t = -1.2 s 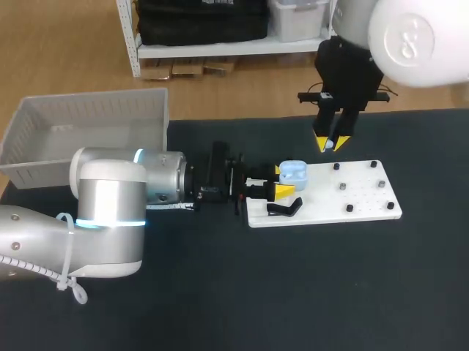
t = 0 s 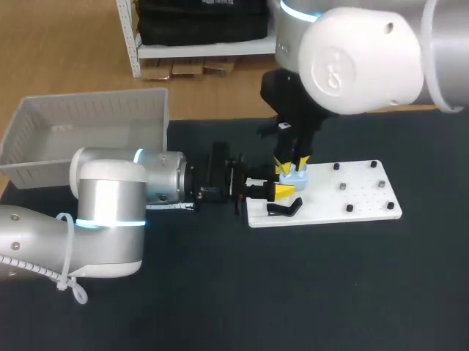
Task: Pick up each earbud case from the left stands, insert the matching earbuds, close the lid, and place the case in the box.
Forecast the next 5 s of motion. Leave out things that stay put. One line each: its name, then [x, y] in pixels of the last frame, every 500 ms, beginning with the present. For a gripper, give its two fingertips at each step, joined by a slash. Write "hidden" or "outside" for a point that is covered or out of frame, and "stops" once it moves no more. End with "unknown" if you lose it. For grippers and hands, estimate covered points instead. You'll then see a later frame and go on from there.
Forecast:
robot's right gripper: [288, 173]/[296, 170] [284, 174]/[291, 171] [286, 170]/[293, 167] [287, 170]/[293, 166] [287, 173]/[293, 169] [287, 173]/[294, 170] [287, 175]/[293, 171] [286, 177]/[292, 173] [275, 165]/[308, 153] [299, 144]/[342, 143] [299, 160]/[342, 159]

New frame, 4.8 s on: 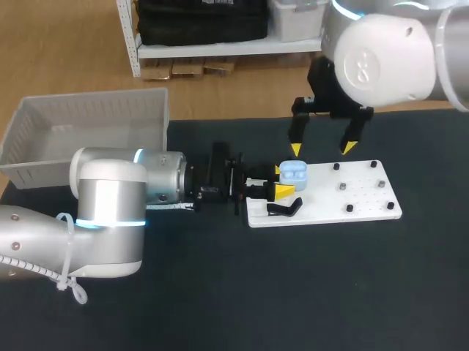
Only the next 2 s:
light blue earbud case: [293, 176] [293, 178] [259, 170] [201, 153] [140, 131]
robot's left gripper: [293, 178]/[293, 188] [293, 178]/[293, 188] [274, 172]/[275, 181] [192, 150]/[195, 158] [118, 129]/[123, 135]
robot's right gripper: [299, 154]/[342, 153] [299, 169]/[342, 167] [311, 140]/[353, 143] [316, 145]/[359, 148] [316, 145]/[359, 148]

